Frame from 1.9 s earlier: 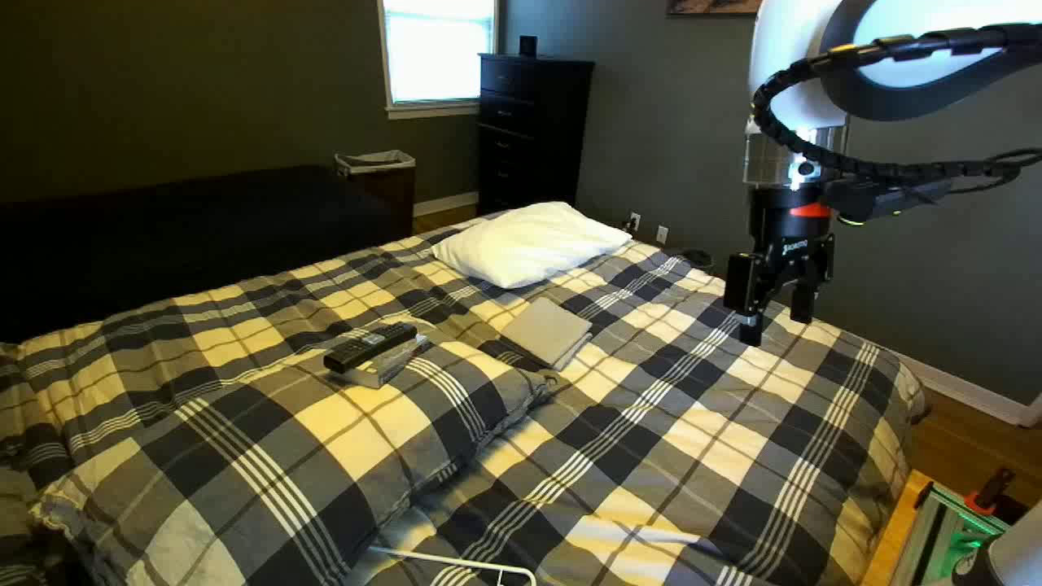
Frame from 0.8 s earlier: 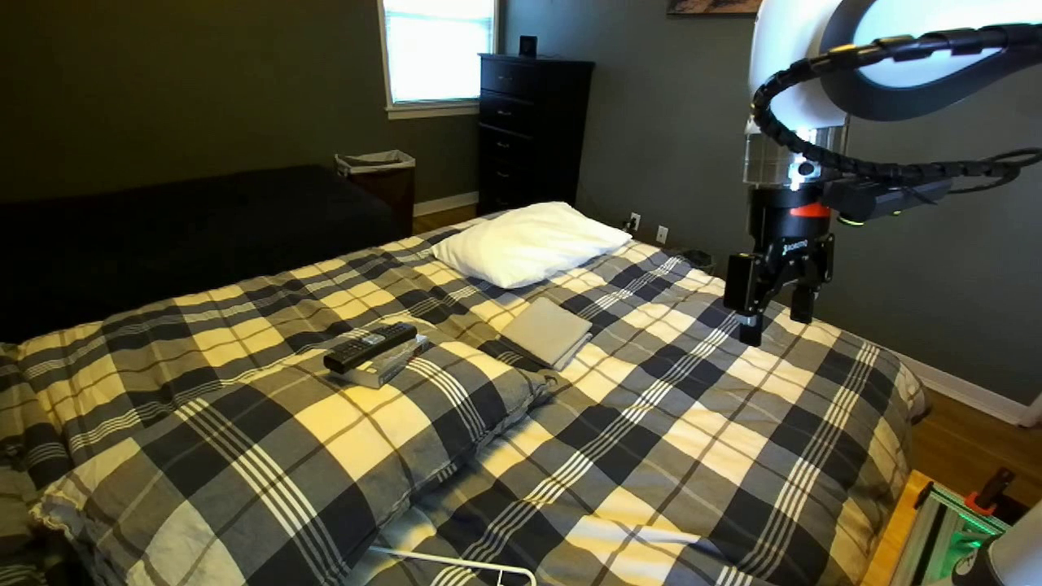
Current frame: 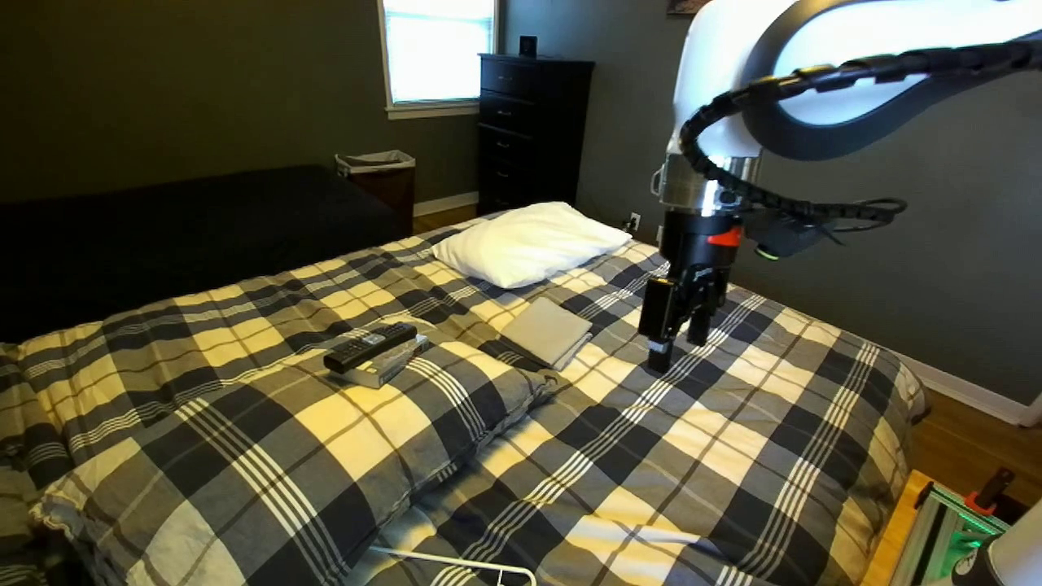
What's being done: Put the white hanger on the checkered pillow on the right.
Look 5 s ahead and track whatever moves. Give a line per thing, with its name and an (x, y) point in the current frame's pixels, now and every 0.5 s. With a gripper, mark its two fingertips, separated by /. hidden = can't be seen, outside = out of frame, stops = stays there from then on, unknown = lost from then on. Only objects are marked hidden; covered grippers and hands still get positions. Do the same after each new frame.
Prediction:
gripper: (693, 344)/(659, 369) (627, 393)/(601, 430) (588, 385)/(564, 423) (494, 424)/(476, 467) (463, 459)/(445, 508) (459, 493)/(447, 548) (460, 513)/(444, 567) (462, 520)/(447, 564) (454, 537)/(445, 566) (449, 547)/(445, 562) (444, 552)/(439, 567)

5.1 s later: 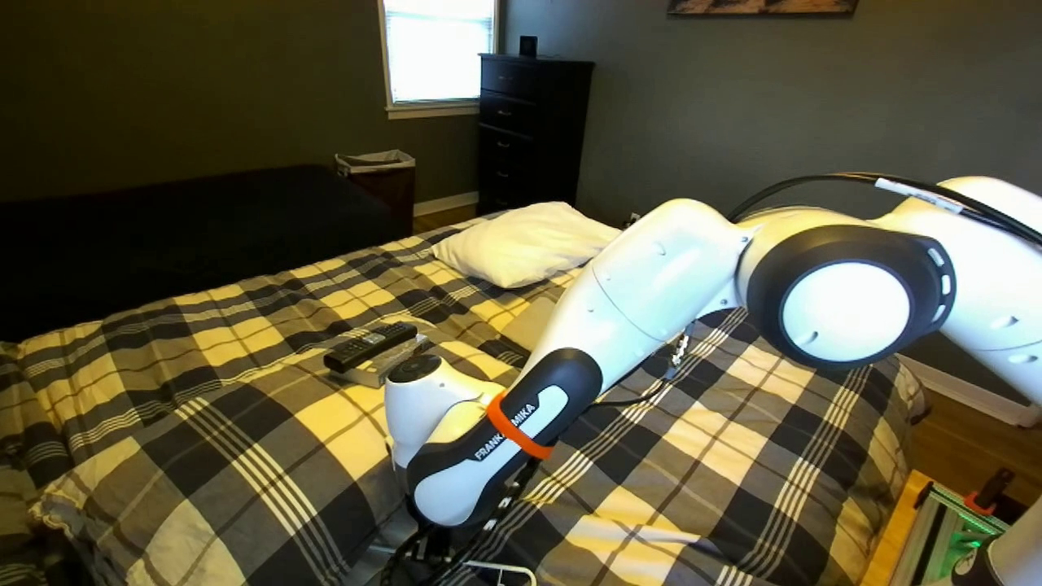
white plastic hanger: (427, 578) (460, 579) (521, 571) (564, 545) (540, 508) (523, 496) (482, 420) (462, 330) (455, 306) (450, 286) (414, 239)
gripper: (443, 554)/(440, 565) (478, 563)/(477, 567) (553, 544)/(553, 549) (596, 497)/(598, 503) (582, 466)/(583, 471) (573, 459)/(574, 465) (540, 409)/(538, 413) (521, 336)/(519, 339) (521, 308)/(519, 310) (512, 298)/(510, 300) (477, 247)/(474, 248)

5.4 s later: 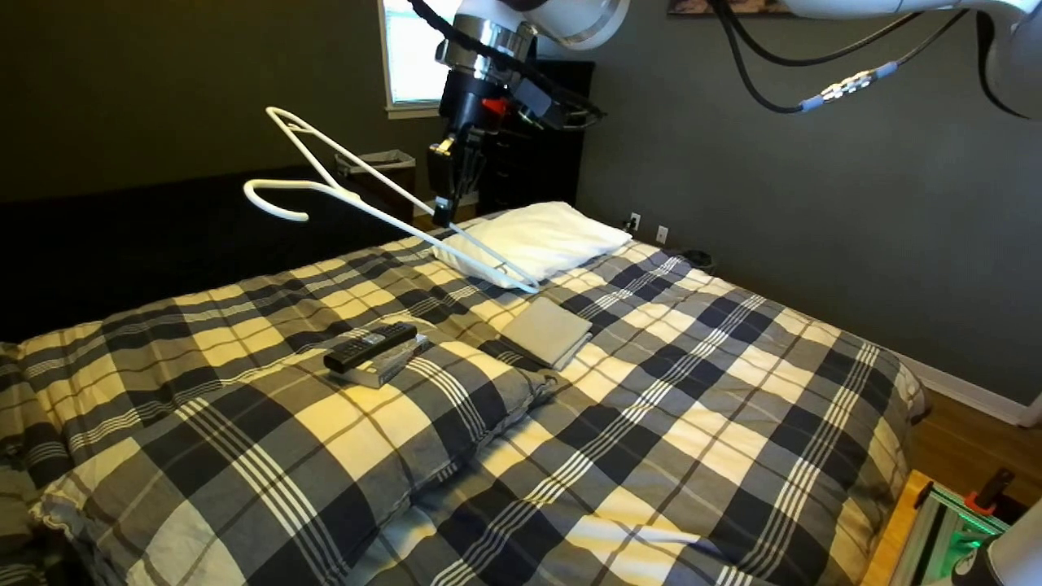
white plastic hanger: (384, 200) (369, 247) (351, 301) (340, 328) (335, 348) (338, 367) (342, 367) (338, 361) (316, 368) (291, 378) (267, 381)
gripper: (447, 225)/(444, 225) (429, 249)/(426, 249) (426, 320)/(422, 320) (417, 337)/(412, 337) (392, 340)/(387, 340) (415, 361)/(410, 363) (415, 358)/(411, 361) (408, 340)/(404, 344) (379, 346)/(376, 350) (350, 369)/(347, 372) (345, 370)/(341, 373)

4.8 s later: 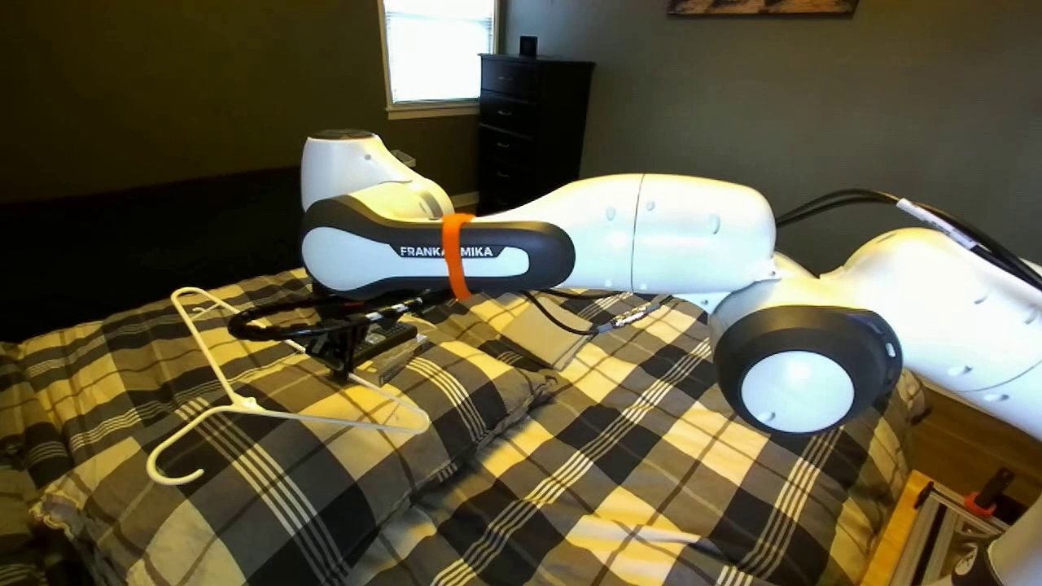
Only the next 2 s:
white plastic hanger: (275, 384) (254, 375) (260, 358) (273, 373) (285, 407)
gripper: (347, 370)/(344, 374) (332, 378)/(328, 380) (336, 368)/(331, 370) (345, 374)/(338, 377) (354, 353)/(318, 371)

